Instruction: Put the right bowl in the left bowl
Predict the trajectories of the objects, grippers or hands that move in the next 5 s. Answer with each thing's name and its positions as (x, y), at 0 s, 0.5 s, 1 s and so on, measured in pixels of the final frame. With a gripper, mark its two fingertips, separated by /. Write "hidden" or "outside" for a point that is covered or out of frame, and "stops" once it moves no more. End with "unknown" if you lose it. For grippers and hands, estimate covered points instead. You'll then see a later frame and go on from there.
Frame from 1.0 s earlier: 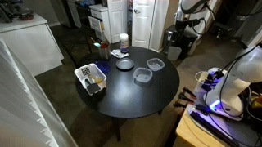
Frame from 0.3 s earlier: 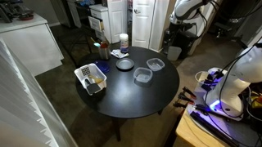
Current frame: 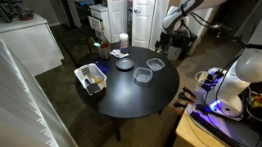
clear plastic bowl: (156, 65) (156, 65) (156, 65) (156, 65) (156, 64) (155, 64) (155, 62) (155, 61) (151, 64) (148, 68) (146, 70)
gripper: (162, 49)/(156, 51) (156, 55)/(150, 57) (154, 59)/(148, 61) (150, 60)/(144, 63) (149, 64)/(144, 66) (148, 64)/(146, 65) (147, 63)/(147, 64) (150, 65)/(149, 65) (148, 69)/(148, 69) (144, 71)/(143, 71) (139, 71)/(139, 72)

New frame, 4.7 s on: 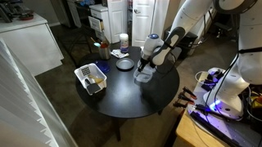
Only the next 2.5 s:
gripper: (141, 71)/(141, 71) (140, 72)/(139, 73) (141, 71)/(138, 74) (144, 68)/(139, 73) (146, 66)/(141, 71) (146, 66)/(141, 71)

